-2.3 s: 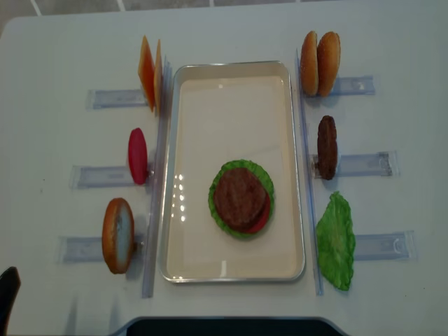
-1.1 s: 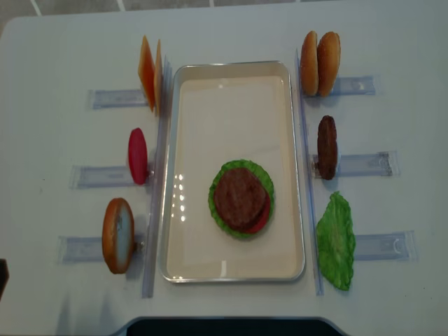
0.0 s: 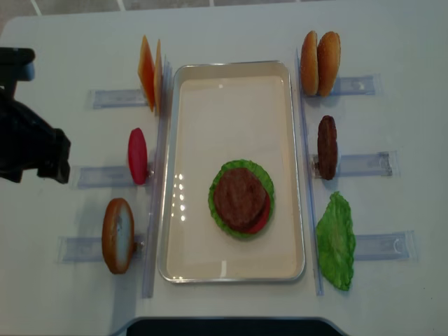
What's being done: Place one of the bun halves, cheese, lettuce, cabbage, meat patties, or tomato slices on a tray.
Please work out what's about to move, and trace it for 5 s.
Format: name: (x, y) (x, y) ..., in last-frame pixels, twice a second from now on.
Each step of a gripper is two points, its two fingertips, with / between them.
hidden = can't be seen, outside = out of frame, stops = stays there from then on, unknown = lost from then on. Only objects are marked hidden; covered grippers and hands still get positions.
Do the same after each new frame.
orange cheese slice: (158, 77) (158, 77) (158, 77) (158, 77) (158, 77) (158, 77) (158, 77) (160, 75) (162, 73) (168, 68) (185, 57)
black robot gripper: (18, 182)/(65, 183) (54, 113)/(95, 110) (68, 58)/(106, 55) (87, 55)/(124, 51) (119, 58)/(157, 53) (144, 60)/(182, 55) (148, 64)/(184, 59) (154, 62)/(178, 59) (159, 59)/(173, 58) (168, 55)/(173, 56) (185, 48)/(187, 48)

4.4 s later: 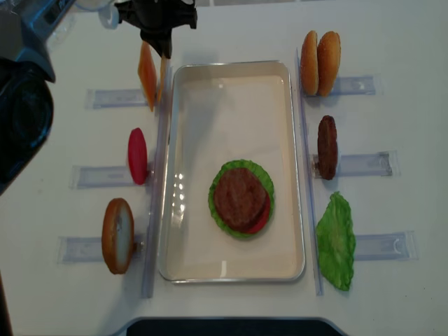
orange cheese slice: (163, 71) (181, 60) (198, 93) (214, 154) (223, 189) (233, 192) (240, 192) (239, 191) (236, 192) (235, 195) (235, 195)
black robot gripper: (163, 57)/(169, 58) (180, 50)/(183, 50) (196, 84)/(197, 85) (210, 146)/(208, 148) (217, 183)/(215, 185) (228, 185)/(226, 187) (234, 185)/(233, 187) (234, 184)/(233, 186) (234, 181)/(230, 187) (231, 166)/(223, 176) (192, 147)/(187, 153)

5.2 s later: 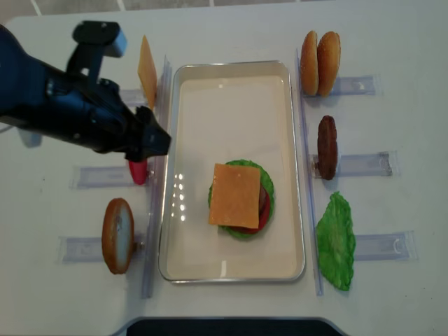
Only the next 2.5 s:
black robot gripper: (169, 144)/(167, 148) (64, 152)/(61, 158) (44, 219)/(51, 213) (38, 285)/(52, 274) (0, 270)/(25, 263) (0, 270)/(18, 267)

